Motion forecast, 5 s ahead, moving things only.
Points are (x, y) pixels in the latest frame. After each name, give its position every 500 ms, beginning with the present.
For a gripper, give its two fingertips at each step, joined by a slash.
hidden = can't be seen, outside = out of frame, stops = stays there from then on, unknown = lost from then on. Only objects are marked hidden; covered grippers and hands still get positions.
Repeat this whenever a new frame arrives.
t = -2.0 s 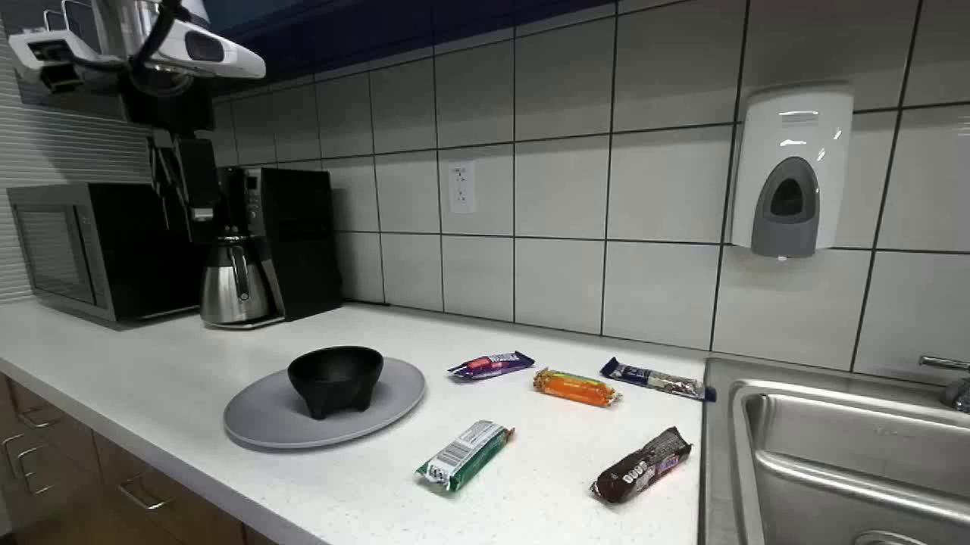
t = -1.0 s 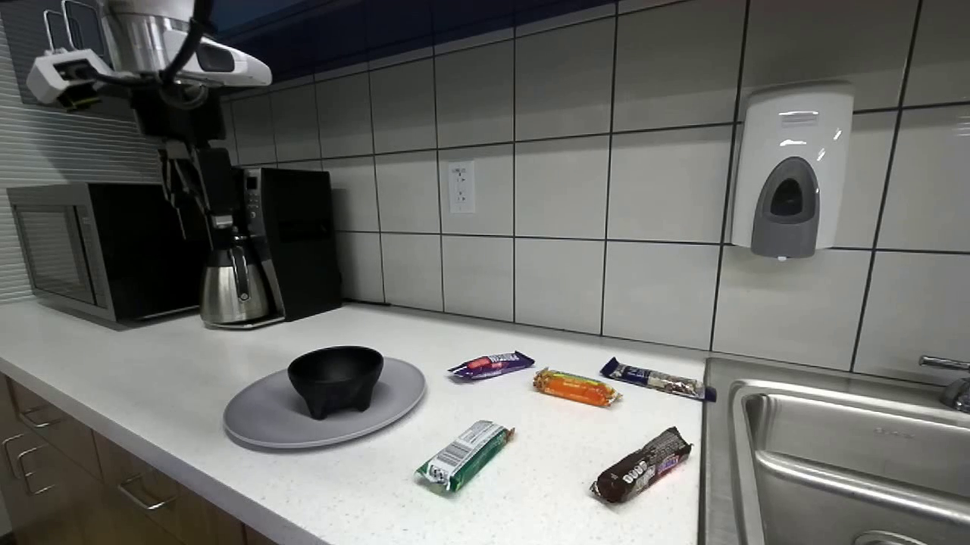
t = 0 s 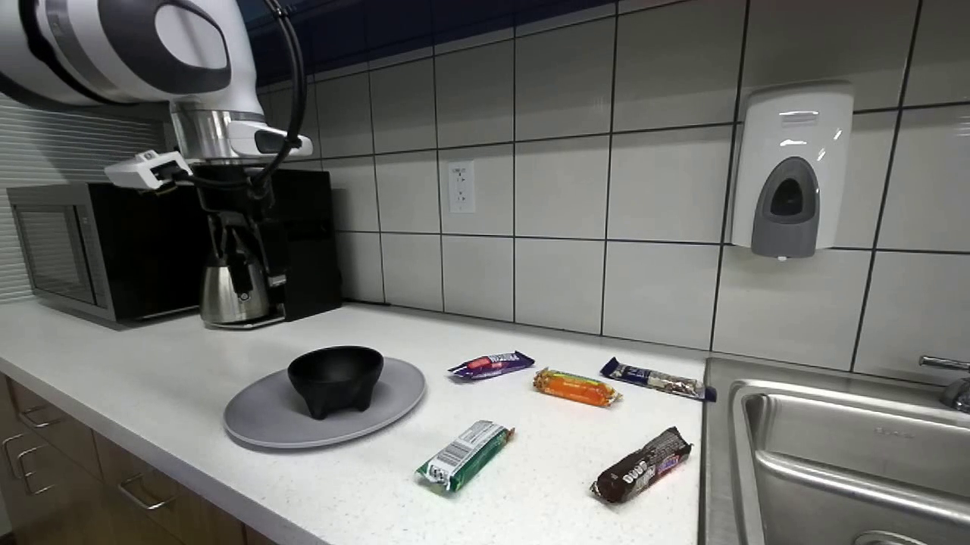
black footed bowl: (335, 380) (335, 380) (335, 380) (335, 380) (335, 380) (331, 378) (333, 372) (330, 356) (325, 324) (315, 302) (301, 300)
gripper: (279, 299)/(244, 289) (299, 317)/(263, 307) (312, 336)/(277, 325) (321, 353)/(287, 341) (325, 362)/(294, 350) (318, 363)/(306, 359) (316, 356)/(314, 355) (312, 342)/(309, 341) (307, 305)/(304, 304) (297, 286)/(293, 285) (279, 278)/(276, 277)

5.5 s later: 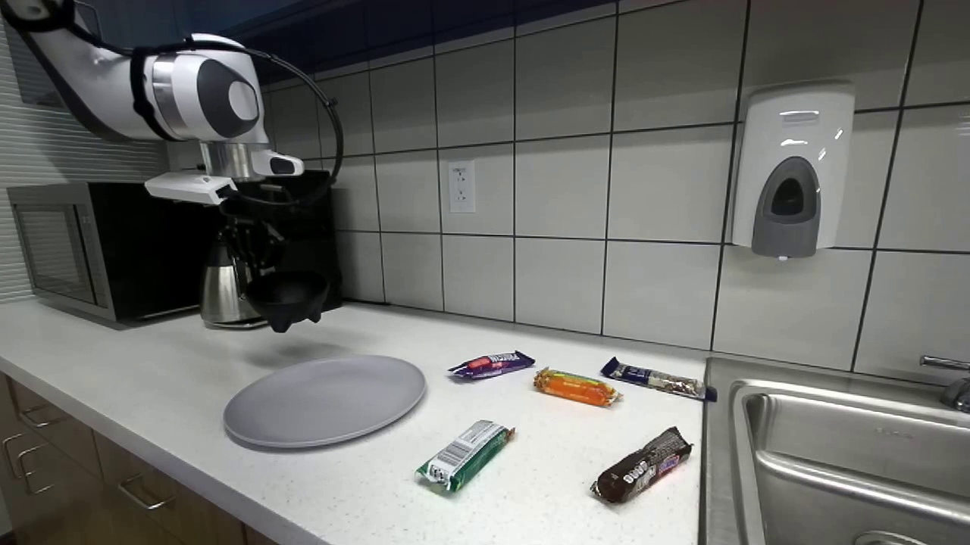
black footed bowl: (286, 298) (282, 306) (277, 313) (272, 321) (270, 329) (271, 339) stops
gripper: (266, 286)/(263, 285) (257, 294)/(254, 294) (253, 303)/(250, 302) (252, 310)/(248, 310) (250, 317)/(246, 316) (253, 317)/(240, 316) (268, 308)/(233, 304) (274, 289)/(236, 285) (284, 284)/(246, 281) (299, 287)/(261, 283) (311, 301)/(274, 296)

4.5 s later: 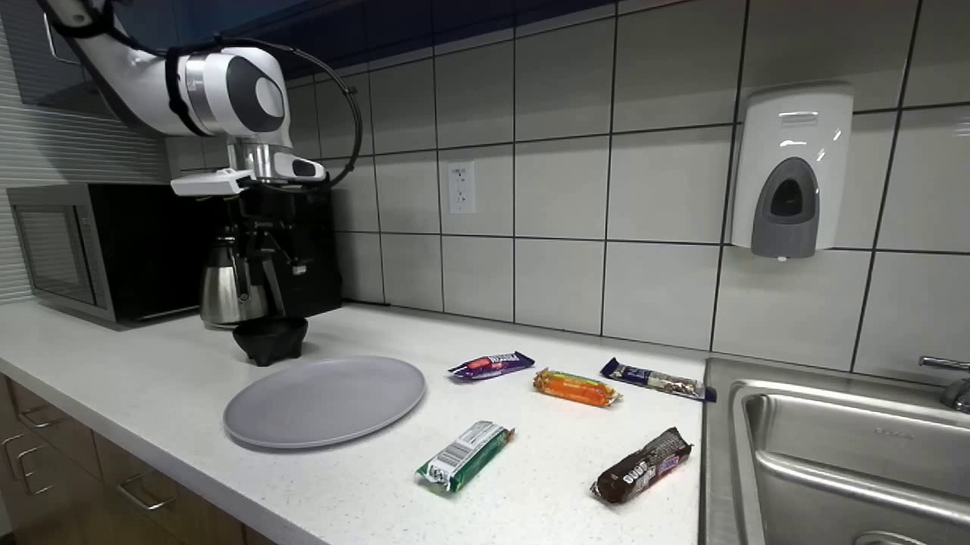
gripper: (298, 286)/(260, 283) (310, 300)/(273, 295) (320, 312)/(285, 304) (336, 325)/(304, 312) (354, 337)/(321, 322) (374, 359)/(339, 341) (406, 388)/(365, 366) (431, 415)/(385, 388) (451, 438)/(404, 407) (464, 453)/(417, 420) (482, 458)/(435, 425)

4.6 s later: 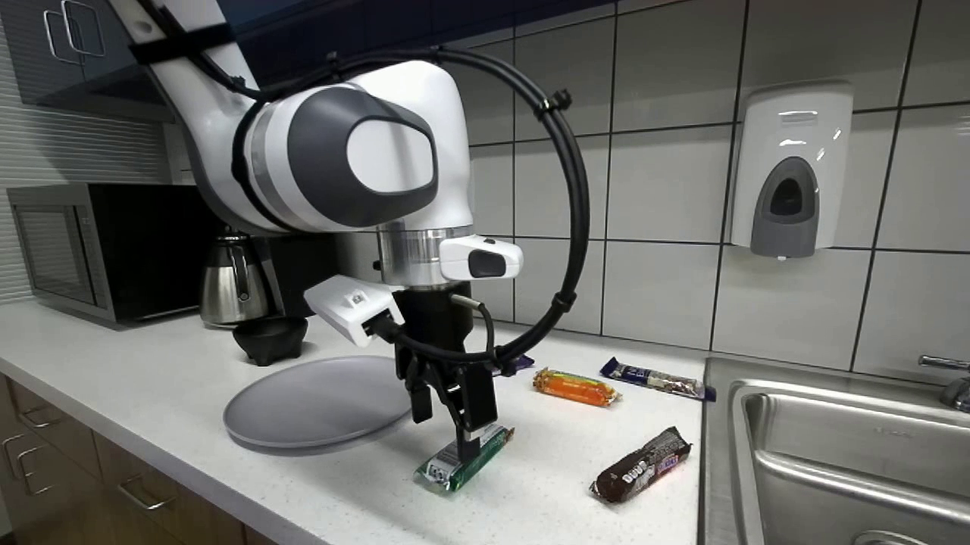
green snack bar: (465, 456) (465, 456) (467, 451) (470, 441) (466, 425) (439, 393) (398, 374) (349, 360) (327, 358) (318, 361) (312, 368)
gripper: (467, 455)/(420, 421) (486, 459)/(438, 426) (492, 461)/(458, 438) (488, 457)/(468, 444) (487, 426)/(467, 415) (464, 391)/(445, 383) (410, 375)/(392, 369) (362, 358)/(345, 355) (340, 357)/(323, 354) (330, 360)/(313, 357) (326, 365)/(309, 363)

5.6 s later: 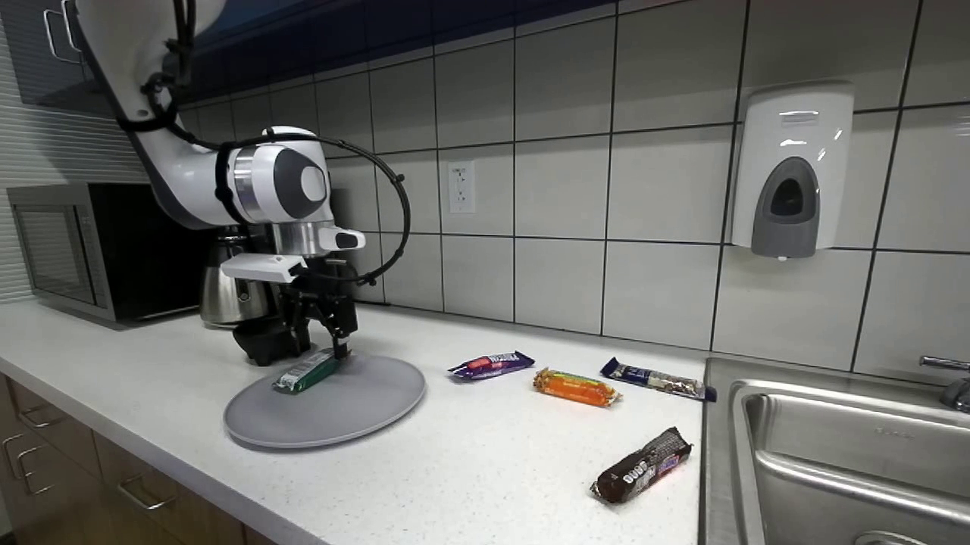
gripper: (341, 355)/(305, 350) (353, 336)/(316, 330) (367, 334)/(334, 326) (384, 334)/(358, 324) (413, 337)/(388, 326) (451, 344)/(426, 332) (473, 358)/(448, 344) (490, 355)/(465, 342) (495, 360)/(470, 345) (504, 363)/(481, 345) (507, 366)/(485, 348)

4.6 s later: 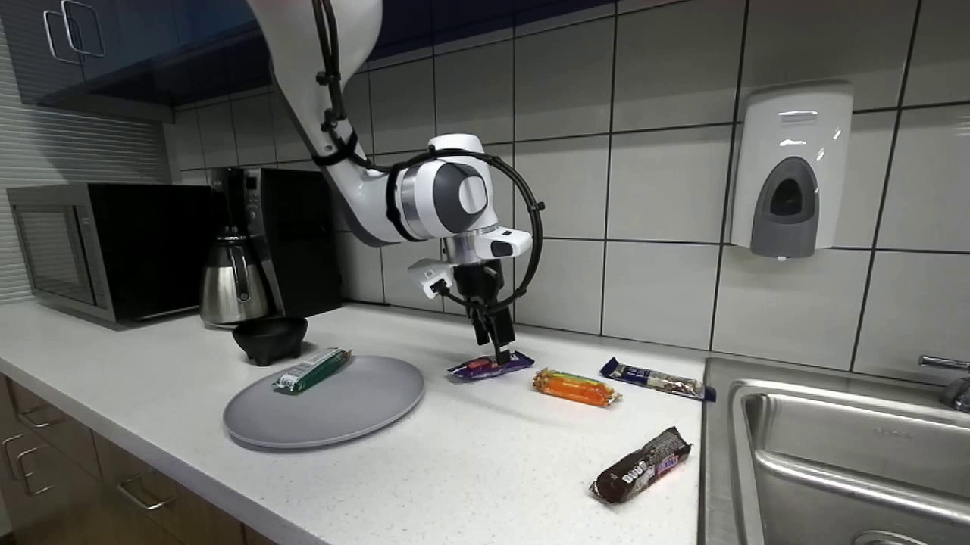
purple snack bar: (491, 365) (491, 365) (491, 365) (491, 365) (491, 360) (487, 348) (466, 336) (434, 335) (409, 331) (388, 336) (368, 342)
gripper: (505, 363)/(483, 346) (507, 367)/(485, 349) (507, 371)/(486, 353) (503, 371)/(493, 362) (502, 367)/(496, 362) (499, 355)/(493, 351) (476, 341)/(471, 337) (444, 339)/(439, 336) (419, 336)/(414, 333) (398, 340)/(391, 337) (379, 343)/(372, 341)

